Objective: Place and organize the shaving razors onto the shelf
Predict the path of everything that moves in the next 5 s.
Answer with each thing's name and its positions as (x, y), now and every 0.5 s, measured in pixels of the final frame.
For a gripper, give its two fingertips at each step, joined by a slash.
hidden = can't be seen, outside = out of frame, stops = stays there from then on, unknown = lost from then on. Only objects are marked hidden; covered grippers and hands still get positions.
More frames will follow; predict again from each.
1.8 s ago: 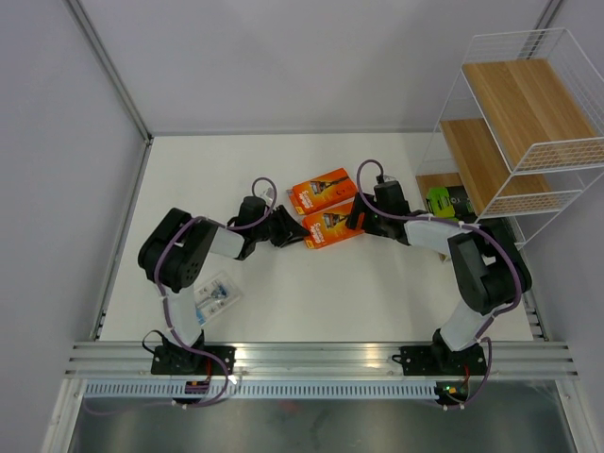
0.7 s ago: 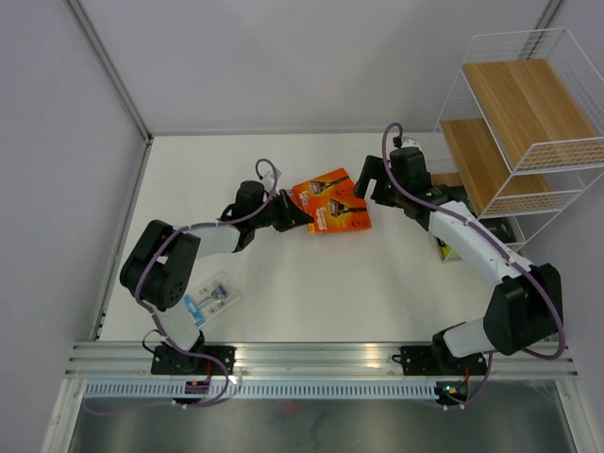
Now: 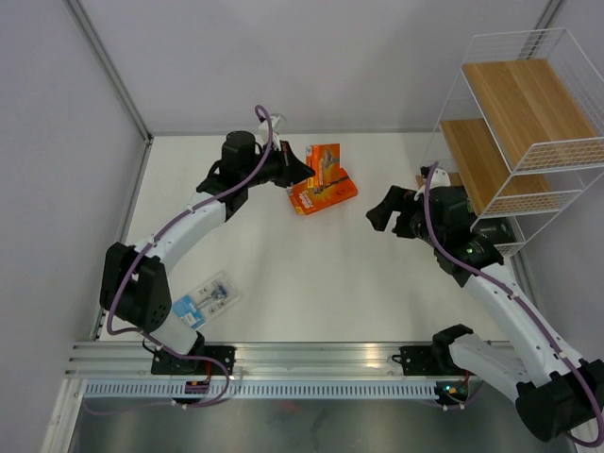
orange razor box: (323, 163) (369, 148) (415, 133) (441, 147) (460, 162) (476, 175) (489, 180) (496, 180) (500, 181) (503, 181) (506, 182)
robot's left gripper: (313, 172)/(313, 172) (336, 126)/(336, 126) (390, 141)/(390, 141) (414, 158)/(414, 158) (433, 167)/(433, 167) (443, 175)/(443, 175) (452, 190)/(452, 190) (460, 188)/(460, 188) (464, 188)/(464, 188) (471, 189)/(471, 189) (473, 190)/(473, 190)
robot's right gripper: (369, 213)/(397, 218) (375, 230)/(396, 230) (413, 216)/(413, 216) (446, 212)/(481, 216) (490, 202)/(527, 215) (492, 197)/(530, 213) (463, 186)/(503, 196) (448, 181)/(489, 188) stops

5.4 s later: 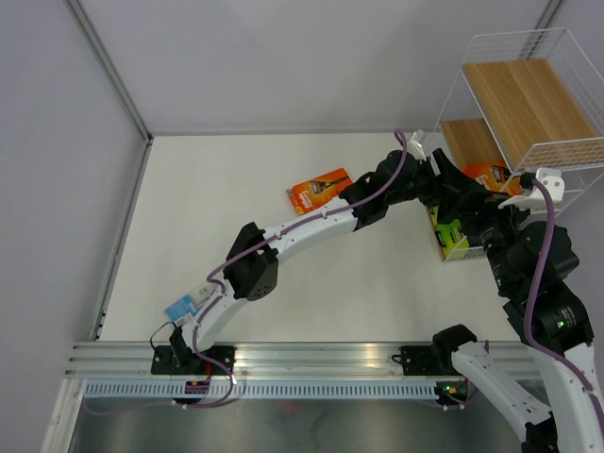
orange razor box: (323, 191) (323, 191) (323, 191) (323, 191) (323, 191) (323, 191) (327, 188) (328, 192) (339, 187) (365, 161) (406, 124)
robot's left gripper: (461, 195)/(478, 185) (403, 203)/(421, 193) (300, 189)/(313, 176) (286, 202)/(295, 191) (288, 205)/(294, 198) (293, 202)/(297, 197) (298, 194)/(298, 194) (300, 198)/(300, 198) (312, 187)/(312, 187) (339, 147)/(339, 147) (386, 117)/(386, 117)
robot's right gripper: (442, 184)/(482, 189) (433, 185)/(472, 187) (388, 186)/(420, 185) (382, 177)/(415, 179) (385, 173)/(419, 177) (395, 166)/(429, 173) (408, 163)/(442, 172) (409, 163)/(444, 172) (416, 154)/(451, 164) (430, 137)/(468, 150) (447, 148)/(485, 162)

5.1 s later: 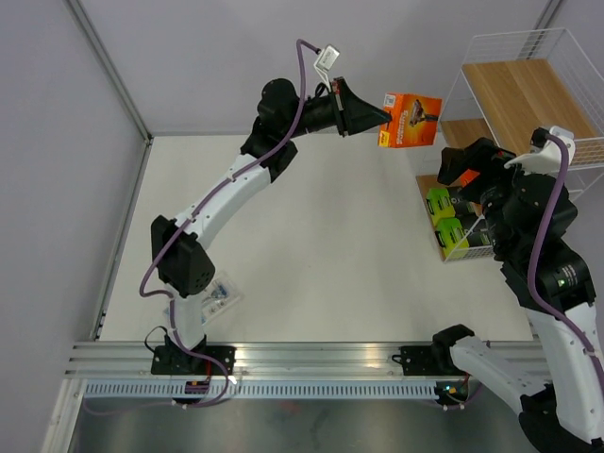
orange razor box: (411, 120) (429, 121) (441, 123) (452, 124) (464, 133) (469, 141) (468, 135) (473, 141) stops
robot's left gripper: (390, 116)/(390, 116) (420, 124)/(420, 124) (429, 116)/(429, 116) (432, 123)/(432, 123) (434, 126)/(434, 126) (438, 144)/(438, 144) (438, 137)/(438, 137) (446, 145)/(447, 145) (434, 151)/(445, 141) (397, 149)/(414, 136) (306, 178)/(326, 163)
robot's right gripper: (448, 149)/(487, 163) (474, 155)/(513, 171) (478, 160)/(517, 177) (479, 162)/(519, 180) (468, 165)/(508, 181) (448, 165)/(487, 177) (432, 162)/(471, 171) (431, 162)/(470, 170) (421, 160)/(459, 167) (411, 159)/(447, 163) (376, 173)/(406, 171)

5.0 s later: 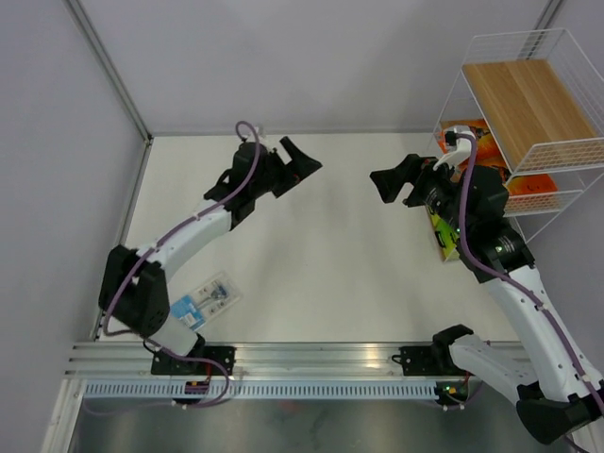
clear and blue razor blister pack: (203, 301) (203, 301) (203, 301) (203, 301) (203, 301) (203, 301) (203, 301) (204, 295) (216, 270) (247, 231) (282, 199)
robot's left gripper: (298, 180)/(318, 165) (226, 231)/(246, 209) (219, 276)/(237, 252) (217, 291)/(235, 267) (205, 306)/(215, 277) (198, 304)/(201, 276) (206, 306)/(208, 281) (207, 299)/(208, 291) (214, 272)/(214, 271) (244, 236)/(245, 235) (288, 189)/(289, 189)
robot's right gripper: (373, 173)/(403, 171) (339, 178)/(363, 175) (308, 199)/(332, 196) (309, 205)/(334, 203) (311, 206)/(336, 203) (312, 209)/(337, 206) (314, 211)/(340, 207) (317, 212)/(343, 208) (320, 211)/(348, 208) (328, 206)/(356, 205) (326, 194)/(351, 186)

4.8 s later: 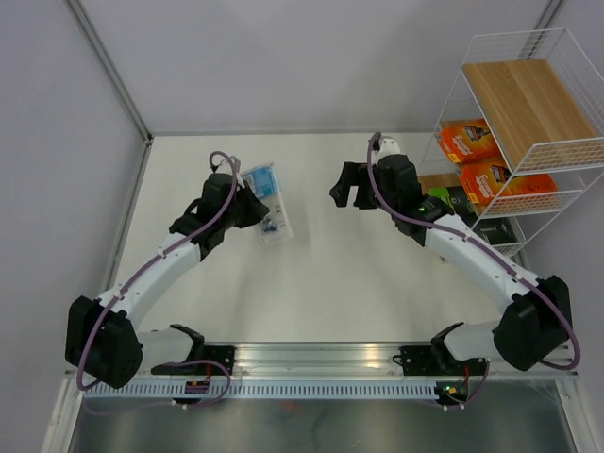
clear and blue razor blister pack: (267, 204) (296, 195) (318, 192) (323, 202) (325, 208) (329, 207) (357, 194) (376, 178) (373, 166) (376, 156) (384, 148)
robot's left gripper: (264, 210)/(265, 209) (308, 193)/(309, 193) (319, 198)/(320, 198) (319, 203)/(320, 203) (323, 210)/(324, 210) (324, 212)/(325, 212) (299, 198)/(325, 203) (285, 191)/(300, 175) (317, 181)/(321, 169) (328, 175)/(331, 163) (346, 168)/(347, 164)
robot's right gripper: (332, 192)/(361, 191) (322, 199)/(347, 189) (326, 192)/(346, 187) (319, 190)/(343, 186) (321, 182)/(341, 183) (327, 180)/(333, 181) (360, 167)/(366, 169) (386, 152)/(392, 156) (389, 140)/(393, 144) (390, 132)/(394, 136) (401, 126)/(404, 130)

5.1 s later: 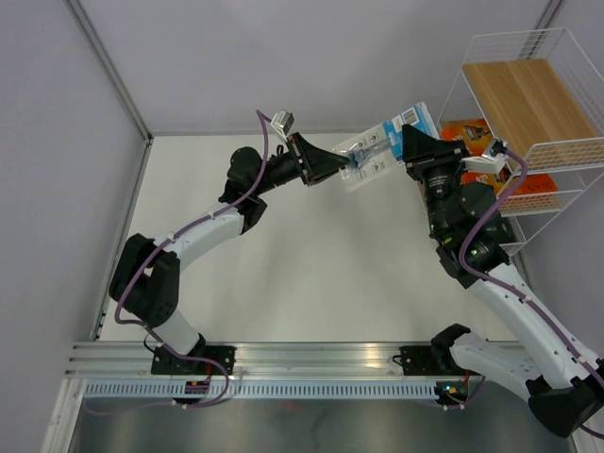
clear and blue razor blister pack: (386, 147) (397, 137) (405, 101) (474, 102) (501, 95) (506, 101) (501, 103) stops
robot's left gripper: (349, 162)/(349, 160) (356, 149)/(356, 149) (364, 104)/(364, 104) (431, 94)/(431, 94) (461, 105)/(461, 105) (469, 112)/(469, 112) (464, 110)/(473, 101) (459, 114)/(473, 101) (438, 112)/(452, 99) (441, 108)/(454, 99) (442, 84)/(451, 81)
robot's right gripper: (406, 125)/(410, 130) (409, 122)/(425, 137) (442, 128)/(471, 145) (472, 133)/(509, 140) (477, 156)/(516, 157) (488, 174)/(528, 172) (481, 178)/(521, 175) (474, 175)/(514, 173) (469, 172)/(510, 171) (468, 170)/(508, 170) (467, 166)/(508, 168)

